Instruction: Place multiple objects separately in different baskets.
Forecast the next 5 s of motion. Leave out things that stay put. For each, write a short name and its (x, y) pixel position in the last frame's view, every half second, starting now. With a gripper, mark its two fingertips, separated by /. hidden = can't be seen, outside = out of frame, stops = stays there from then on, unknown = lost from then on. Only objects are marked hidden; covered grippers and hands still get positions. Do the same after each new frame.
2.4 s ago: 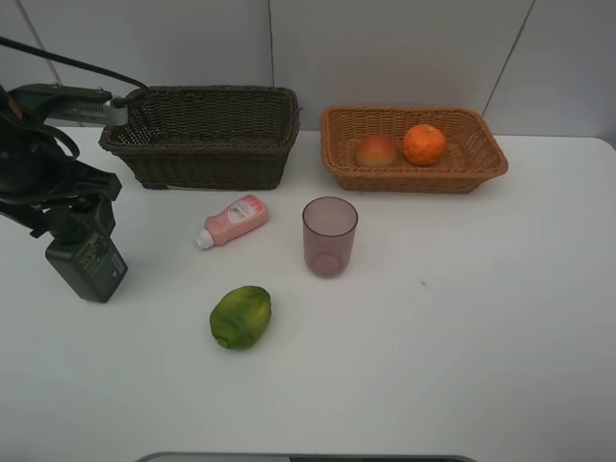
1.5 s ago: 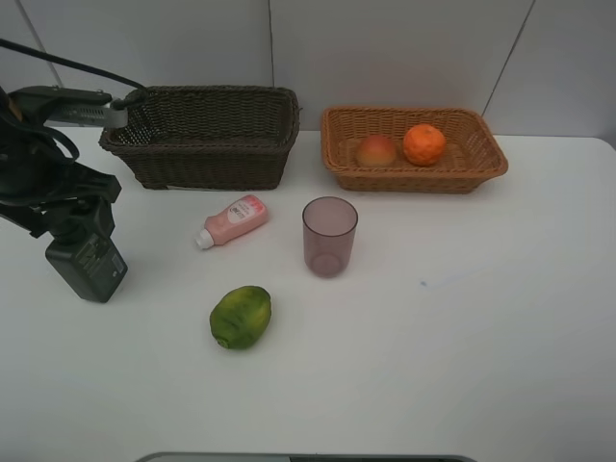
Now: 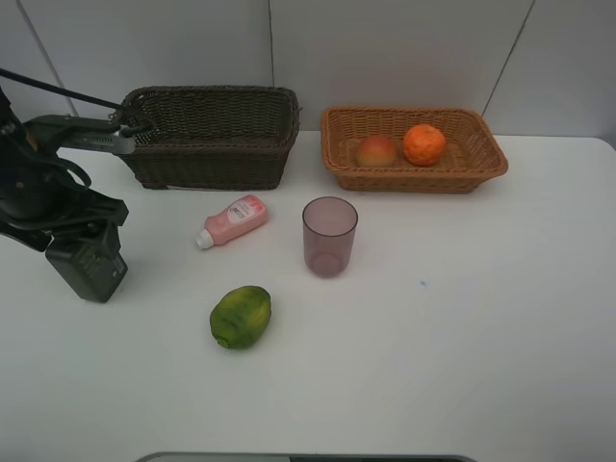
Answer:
dark green bottle: (84, 262) (84, 262) (84, 262) (85, 261) (88, 259) (80, 236) (64, 184) (81, 98) (130, 111) (177, 124) (180, 125)
black gripper: (46, 254)/(114, 257) (48, 255)/(115, 258) (49, 256)/(116, 259) (64, 253)/(105, 256) (70, 252)/(100, 255) (63, 227)/(93, 230) (46, 171)/(77, 173) (62, 85)/(92, 86) (113, 103)/(141, 103) (163, 119)/(188, 119) (160, 120)/(194, 123)

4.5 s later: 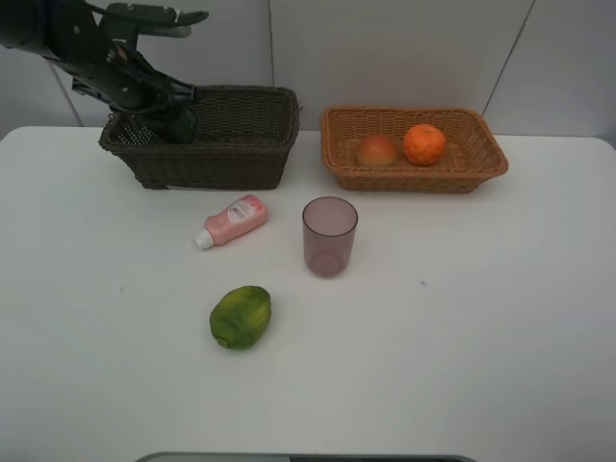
black gripper: (163, 119)/(188, 118) (160, 120)/(194, 123) (139, 105)/(191, 108) (149, 97)/(209, 99) (174, 126)/(237, 142) (191, 154)/(255, 181) (195, 175)/(257, 201) (201, 191)/(260, 218) (204, 195)/(258, 226) (205, 203)/(248, 237) (208, 198)/(244, 229)

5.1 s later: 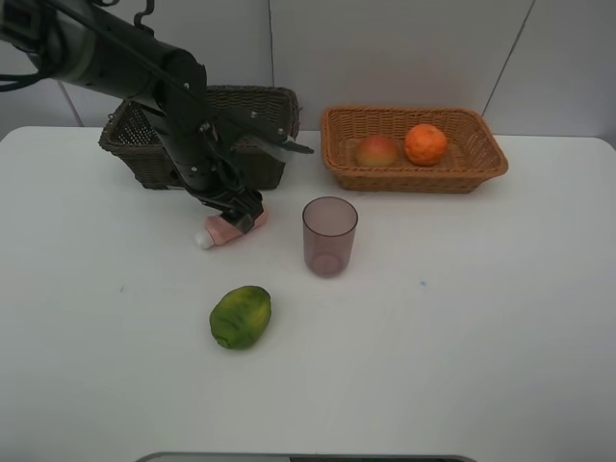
pink bottle with white cap: (233, 221) (233, 221) (233, 221) (236, 226) (236, 226) (234, 228) (216, 220) (205, 197) (214, 144) (223, 104) (231, 86)
black gripper: (211, 201)/(245, 232) (214, 211)/(250, 244) (217, 216)/(249, 249) (225, 224)/(243, 246) (225, 224)/(243, 245) (223, 226)/(241, 247) (207, 221)/(228, 243) (195, 196)/(221, 215) (198, 143)/(231, 157) (206, 103)/(239, 110) (217, 93)/(247, 98)

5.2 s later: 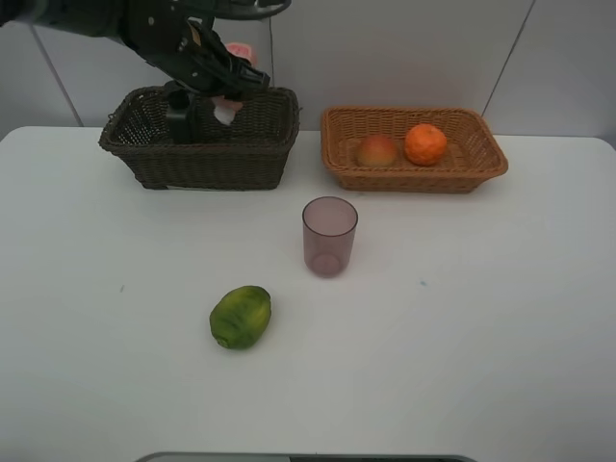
pink bottle with white cap: (234, 82) (244, 108) (245, 109) (247, 131) (248, 145) hidden hidden hidden hidden hidden hidden
black gripper: (220, 92)/(249, 98) (231, 117)/(258, 124) (228, 116)/(258, 124) (208, 99)/(249, 108) (200, 100)/(250, 112) (218, 143)/(273, 157) (237, 182)/(296, 199) (248, 184)/(309, 198) (260, 186)/(322, 198) (265, 197)/(327, 208) (266, 213)/(327, 225)

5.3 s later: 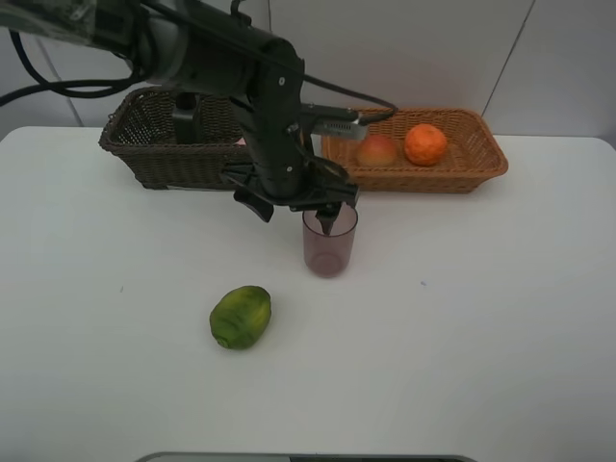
translucent purple cup: (329, 236) (329, 236) (328, 236) (325, 234) (321, 233) (316, 202) (311, 164) (306, 127) (252, 79) (225, 73) (218, 88)
black gripper: (267, 221)/(327, 234) (270, 227)/(327, 236) (276, 232)/(324, 238) (286, 233)/(317, 237) (296, 234)/(309, 236) (292, 200)/(303, 202) (286, 159)/(298, 161) (279, 118)/(292, 120) (226, 72)/(237, 74) (204, 74)/(214, 76) (201, 96)/(210, 98)

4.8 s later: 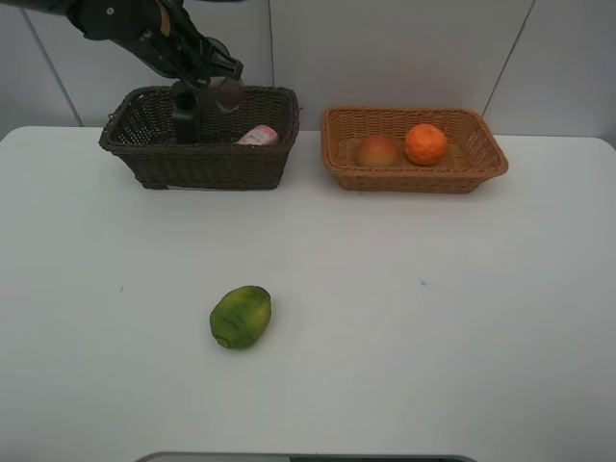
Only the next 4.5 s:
translucent purple cup: (216, 78) (222, 108) (218, 123) (217, 133) (217, 133) hidden hidden (217, 133) stops
black gripper: (197, 86)/(207, 89) (207, 115)/(217, 119) (197, 115)/(225, 124) (183, 110)/(227, 119) (172, 104)/(224, 113) (175, 186)/(233, 208) (183, 232)/(241, 258) (193, 271)/(249, 300) (207, 299)/(257, 331) (212, 302)/(259, 333)

